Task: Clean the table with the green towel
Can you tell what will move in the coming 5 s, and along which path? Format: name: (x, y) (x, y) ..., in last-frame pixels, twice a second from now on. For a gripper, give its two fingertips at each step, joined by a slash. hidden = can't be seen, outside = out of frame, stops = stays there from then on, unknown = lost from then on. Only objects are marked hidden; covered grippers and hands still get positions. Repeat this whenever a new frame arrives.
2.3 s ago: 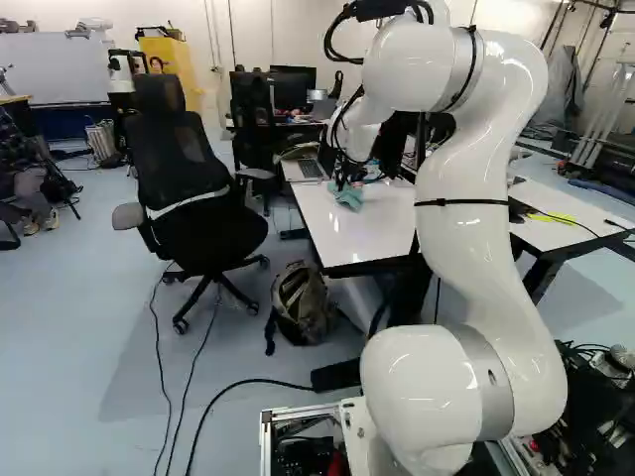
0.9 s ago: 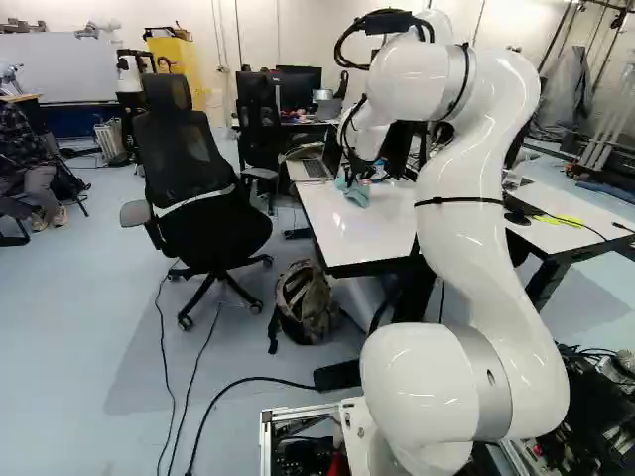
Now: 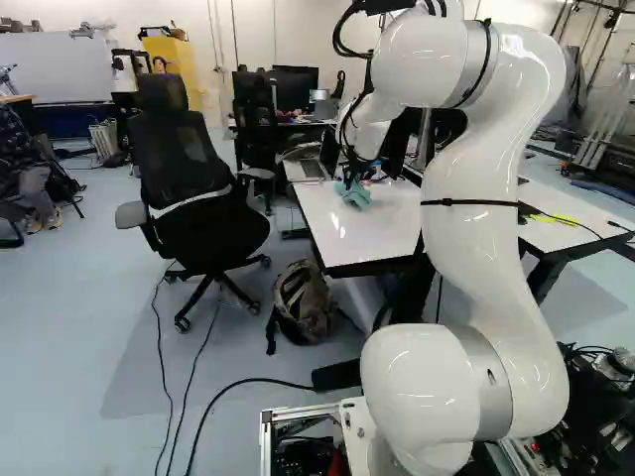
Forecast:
green towel: (353, 193) (354, 190) (359, 190) (365, 192) (364, 192) (358, 182) (350, 178) (346, 183) (345, 189) stops
robot's right gripper: (347, 191)/(353, 192) (348, 188)/(354, 188) (351, 187)/(358, 188) (356, 189)/(363, 190) (356, 189)/(362, 189) (350, 176)/(356, 177) (342, 172)/(348, 173) (341, 179)/(347, 180) (340, 184)/(345, 184) (339, 186)/(345, 187) (340, 191)/(345, 191)

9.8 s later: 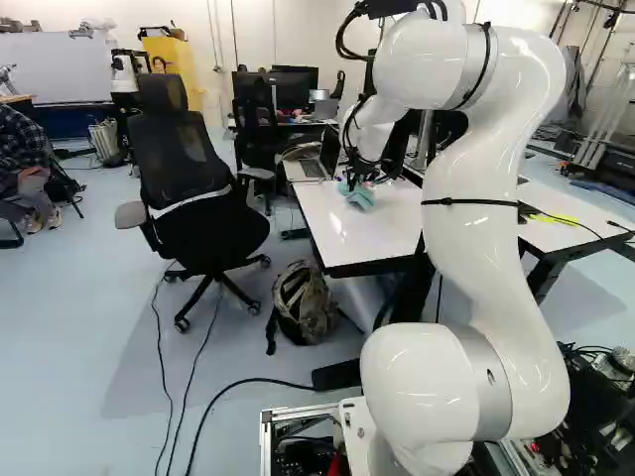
green towel: (356, 194) (353, 193) (354, 191) (356, 192) (357, 198) (357, 206) (358, 217) (358, 228) (356, 238) (354, 244) (354, 244)
robot's right gripper: (351, 193)/(356, 193) (348, 191)/(353, 191) (348, 188)/(354, 188) (348, 188)/(354, 189) (348, 192)/(355, 192) (346, 203)/(353, 203) (346, 215)/(354, 216) (347, 215)/(354, 216) (333, 212)/(369, 214) stops

